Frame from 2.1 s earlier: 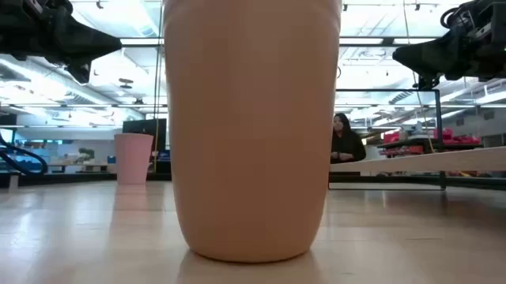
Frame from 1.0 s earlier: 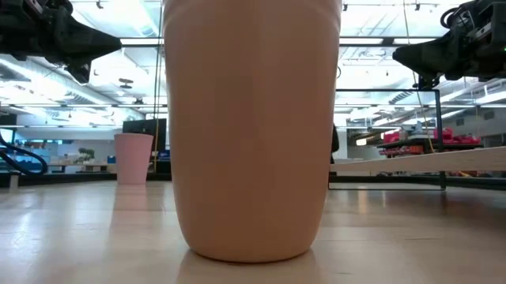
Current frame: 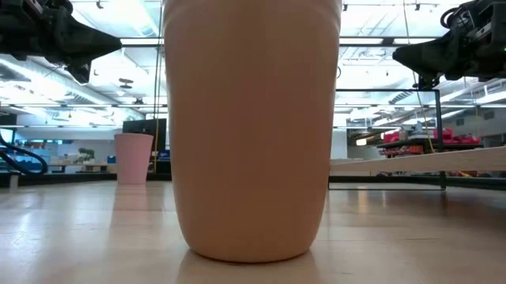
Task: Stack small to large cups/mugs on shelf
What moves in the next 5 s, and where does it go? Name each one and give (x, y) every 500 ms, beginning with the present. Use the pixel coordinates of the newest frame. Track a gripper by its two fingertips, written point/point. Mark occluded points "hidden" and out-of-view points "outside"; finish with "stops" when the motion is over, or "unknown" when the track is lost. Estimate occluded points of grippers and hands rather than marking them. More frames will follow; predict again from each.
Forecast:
robot's left gripper: (122, 46)/(120, 44) (121, 22)/(120, 19) (117, 1)/outside outside outside outside outside (118, 3)/outside (119, 6)/(117, 2) (120, 12)/(119, 8) (121, 18)/(120, 14)
robot's right gripper: (393, 52)/(391, 55) (402, 10)/(399, 16) outside outside outside (265, 26)/(267, 29) (244, 83)/(247, 87) (244, 102)/(251, 108) (247, 16)/(249, 30) outside outside/(281, 7)

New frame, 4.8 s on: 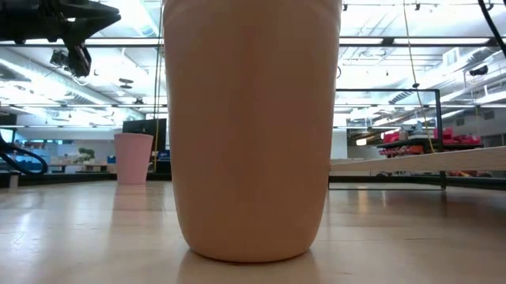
orange cup: (251, 125) (251, 125) (251, 125) (255, 121) (267, 114) (242, 30) (308, 67) (333, 108) (359, 148) (361, 156) (358, 157)
robot's right gripper: outside/(280, 1) outside/(266, 15) (260, 11)/(260, 38) (267, 39)/(266, 59) (254, 60)/(254, 62) (250, 10)/(251, 10) (318, 51)/(318, 51) (374, 90)/(374, 90) (370, 134)/(370, 134) (368, 138)/(369, 138) (363, 132)/(369, 134)

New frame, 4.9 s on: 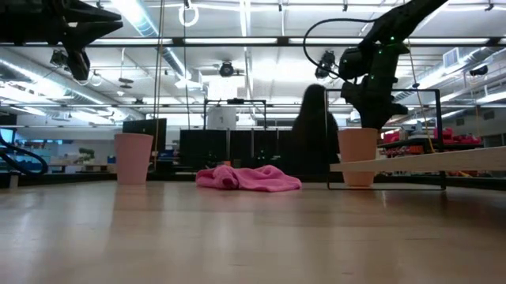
pink cup: (133, 159) (133, 159) (133, 159) (133, 159) (133, 159) (133, 159) (133, 159) (133, 159) (133, 159) (136, 158) (146, 149)
robot's left gripper: (123, 25)/(121, 20) (117, 5)/(117, 1) (108, 12)/(110, 9) (101, 17)/(104, 15) (136, 39)/(138, 38) (127, 97)/(131, 96) (130, 117)/(138, 116) (123, 130)/(133, 129) (116, 148)/(126, 148) (126, 142)/(131, 142) (131, 141)/(132, 141)
robot's right gripper: (363, 135)/(368, 137) (362, 95)/(369, 99) (334, 8)/(335, 19) outside/(316, 10) outside outside stops

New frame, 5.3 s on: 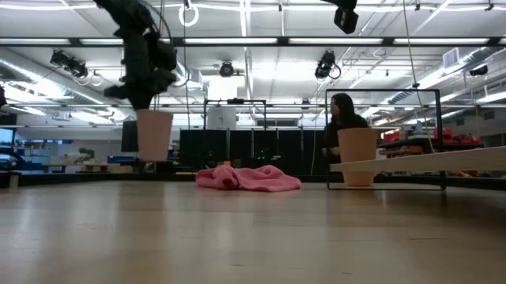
pink cup: (154, 135) (195, 62) (242, 63) (283, 105) (282, 140) (279, 150) stops
robot's left gripper: (144, 119)/(144, 119) (183, 45)/(183, 45) (227, 52)/(227, 52) (267, 91)/(267, 91) (268, 118)/(268, 118) (261, 126)/(262, 126) (264, 124)/(268, 121) (235, 88)/(240, 83) (191, 78)/(194, 77) (177, 67)/(180, 66) (165, 104)/(169, 103)
robot's right gripper: outside outside/(324, 11) outside/(338, 14) (360, 23)/(361, 36) (370, 36)/(371, 48) (368, 50)/(370, 60) (362, 56)/(363, 65) (333, 44)/(335, 55) (309, 31)/(310, 44) (283, 36)/(285, 50) (287, 92)/(288, 100)

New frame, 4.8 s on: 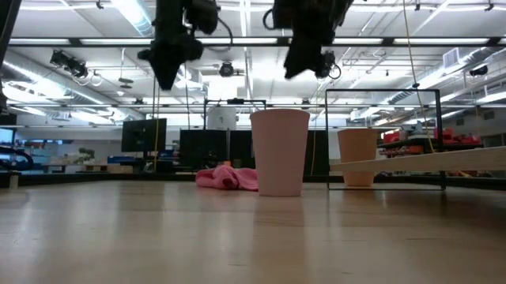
pink cup: (280, 152) (280, 152) (280, 152) (280, 152) (280, 152) (283, 151) (268, 80) (318, 19) hidden hidden hidden
robot's left gripper: (164, 91)/(167, 90) (171, 111)/(175, 110) (176, 111)/(181, 109) (179, 111)/(183, 110) (181, 111)/(185, 109) stops
robot's right gripper: (282, 64)/(284, 74) (285, 107)/(286, 114) (281, 118)/(283, 125) (280, 121)/(282, 127) (280, 122)/(281, 126) (280, 125)/(280, 125) (270, 61)/(270, 61) (318, 3)/(318, 3) outside outside outside

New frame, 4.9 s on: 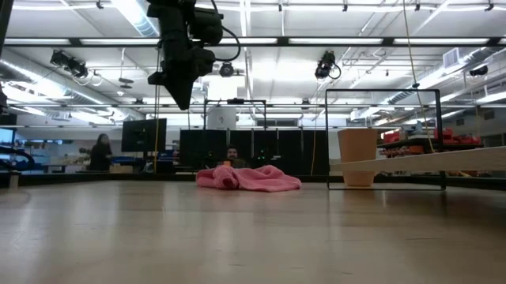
robot's right gripper: outside outside outside outside outside outside (384, 40)/(391, 44) (377, 93)/(383, 95) (369, 119)/(375, 120) (363, 132)/(369, 133) (362, 136)/(366, 137)

